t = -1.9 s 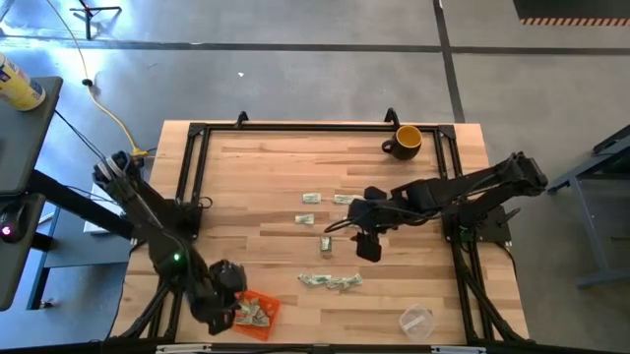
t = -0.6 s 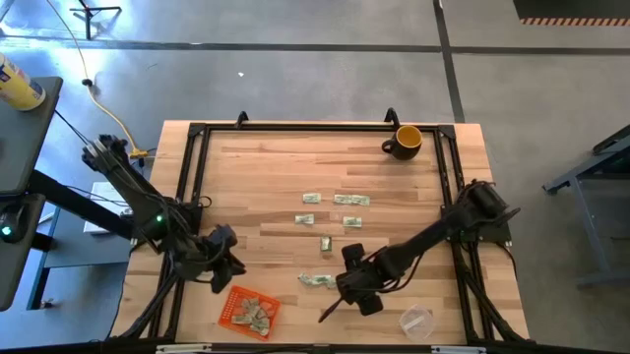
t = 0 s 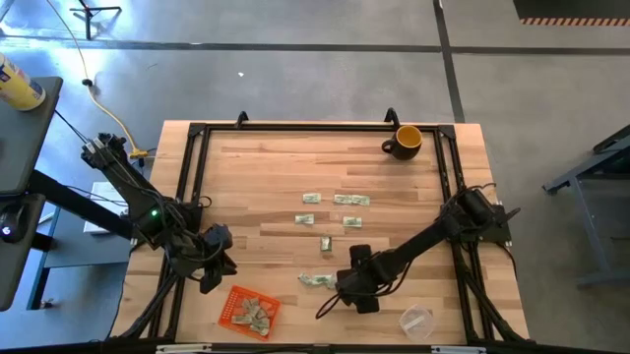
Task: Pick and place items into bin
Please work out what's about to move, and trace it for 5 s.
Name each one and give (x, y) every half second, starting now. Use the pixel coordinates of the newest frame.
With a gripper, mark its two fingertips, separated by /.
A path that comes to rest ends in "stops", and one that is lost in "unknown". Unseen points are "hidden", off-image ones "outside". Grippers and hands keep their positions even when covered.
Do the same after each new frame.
small green-white packet: hidden hidden hidden (304, 237) (303, 236) (301, 236) (299, 235) (271, 263) (259, 285) (248, 308) (250, 309)
robot's left gripper: (236, 267)/(236, 274) (235, 265)/(236, 272) (247, 246)/(249, 253) (268, 226)/(271, 243) (295, 233)/(295, 248) (302, 234)/(303, 246) (303, 239)/(303, 242) (276, 266)/(275, 268) (239, 307)/(240, 309) (240, 312)/(242, 316) (238, 290)/(243, 305)
robot's right gripper: (359, 286)/(357, 273) (361, 276)/(361, 274) (345, 263)/(345, 263) (313, 244)/(313, 244) (307, 243)/(307, 243) (306, 244)/(306, 244) (306, 247)/(307, 245) (324, 264)/(329, 244) (330, 261)/(332, 243) (340, 265)/(341, 247) (343, 272)/(340, 254)

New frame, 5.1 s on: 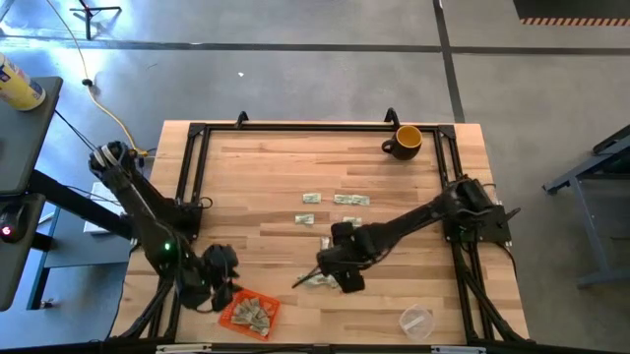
small green-white packet: (360, 200) hidden (360, 200) (360, 200) (360, 200) hidden hidden (317, 210) (314, 210) (314, 209) (296, 225)
robot's left gripper: (239, 276)/(243, 290) (247, 241)/(251, 252) (243, 215)/(247, 224) (241, 207)/(245, 215) (242, 202)/(247, 210) (247, 205)/(251, 214) (261, 202)/(266, 211) (295, 201)/(300, 210) (310, 204)/(314, 213) (315, 208)/(318, 218) (317, 213)/(318, 216)
robot's right gripper: (340, 268)/(337, 251) (349, 235)/(348, 219) (360, 206)/(365, 193) (365, 209)/(367, 195) (366, 204)/(367, 199) (356, 202)/(356, 202) (315, 203)/(315, 203) (320, 213)/(320, 213) stops

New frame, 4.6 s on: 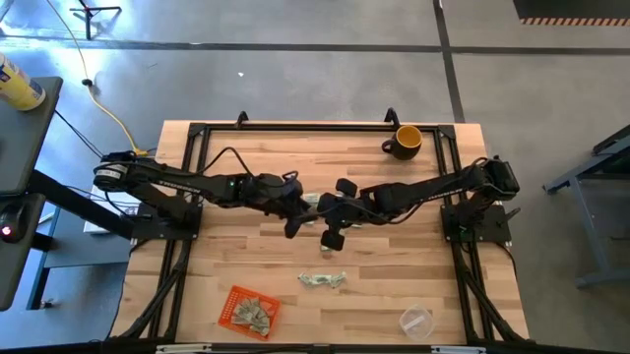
small green-white packet: (314, 209) (294, 227) (273, 245) (253, 264) (240, 302) (249, 309) (255, 305) stops
small green-white packet: (352, 221) (352, 221) (352, 221) (352, 221) hidden hidden hidden (351, 220) (342, 223) (303, 212) (292, 227)
robot's left gripper: (316, 210)/(318, 219) (317, 213)/(318, 216) (307, 215)/(308, 218) (252, 260)/(252, 262) (237, 305)/(238, 307) (238, 308)/(244, 316) (232, 271)/(238, 282) (223, 242)/(227, 250) (221, 224)/(224, 231) (236, 209)/(240, 214) (281, 207)/(286, 213)
robot's right gripper: (320, 216)/(320, 216) (320, 216)/(320, 215) (321, 230)/(324, 222) (339, 255)/(344, 238) (340, 243)/(344, 227) (347, 244)/(349, 228) (356, 235)/(357, 221) (353, 228)/(355, 218) (340, 228)/(341, 228) (299, 217)/(299, 216) (293, 233)/(293, 233)

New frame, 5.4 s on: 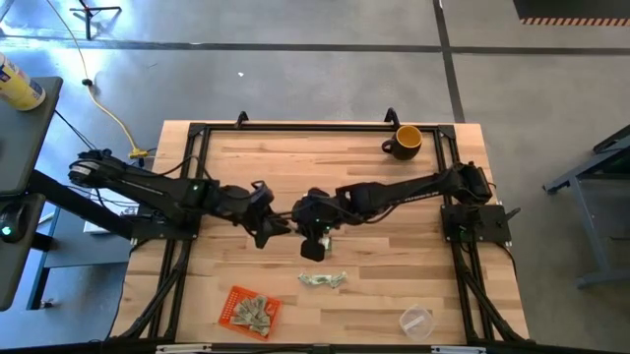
small green-white packet: (293, 227) (293, 227) (294, 226) (280, 251) (256, 295) (256, 306) (261, 310) (259, 315) stops
robot's left gripper: (288, 224)/(291, 231) (292, 227)/(294, 235) (295, 222)/(295, 224) (276, 245)/(277, 247) (247, 297)/(248, 299) (250, 306)/(252, 307) (255, 306)/(258, 308) (248, 314)/(254, 319) (252, 307)/(257, 315) (268, 303)/(267, 306) (274, 308)/(273, 313)
robot's right gripper: (296, 232)/(296, 232) (296, 232)/(296, 231) (296, 231)/(297, 227) (324, 242)/(326, 224) (327, 240)/(329, 225) (326, 236)/(328, 223) (329, 235)/(330, 221) (331, 234)/(332, 221) (330, 232)/(332, 219) (335, 231)/(337, 218) (335, 226)/(337, 212)

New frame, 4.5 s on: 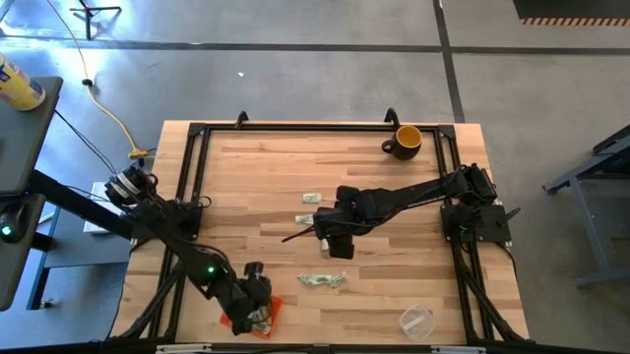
small green-white packet: hidden hidden hidden hidden hidden (343, 199) (341, 199) (337, 203) (313, 197) (307, 202) (306, 206)
robot's left gripper: (268, 303)/(267, 306) (274, 308)/(273, 313) (252, 308)/(252, 310) (245, 286)/(245, 289) (256, 271)/(256, 276) (255, 218)/(256, 222) (249, 187)/(251, 191) (249, 185)/(251, 189) (252, 196)/(253, 198) (277, 190)/(277, 201) (295, 193)/(292, 208)
robot's right gripper: (335, 231)/(337, 218) (335, 226)/(337, 212) (334, 222)/(337, 209) (335, 220)/(337, 207) (366, 242)/(367, 228) (344, 212)/(346, 198) (345, 207)/(348, 194) (344, 210)/(346, 205) (319, 199)/(319, 199) (303, 205)/(303, 204) (307, 214)/(307, 214)

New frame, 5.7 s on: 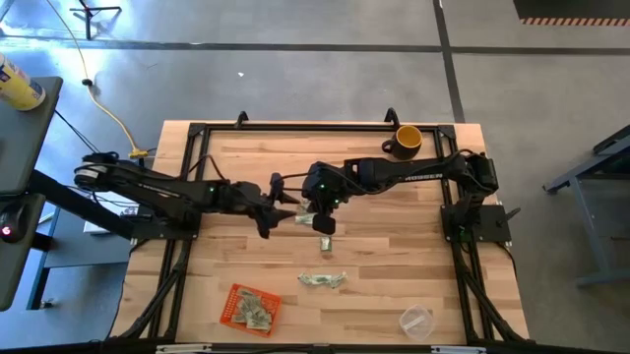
small green-white packet: (305, 206) (305, 206) (305, 206) (288, 236) (259, 287) (249, 311) stops
robot's left gripper: (300, 202)/(296, 214) (303, 204)/(301, 212) (303, 207)/(302, 209) (292, 218)/(291, 220) (252, 289)/(252, 291) (242, 315)/(244, 317) (235, 311)/(240, 323) (227, 243)/(231, 256) (219, 200)/(223, 209) (221, 197)/(224, 207) (240, 199)/(248, 214)
robot's right gripper: (308, 211)/(308, 211) (308, 212)/(308, 212) (307, 210)/(307, 207) (327, 219)/(331, 201) (339, 231)/(341, 213) (338, 232)/(340, 213) (325, 230)/(324, 213) (316, 209)/(316, 194) (316, 207)/(317, 194) (319, 201)/(319, 200) (304, 217)/(304, 216)

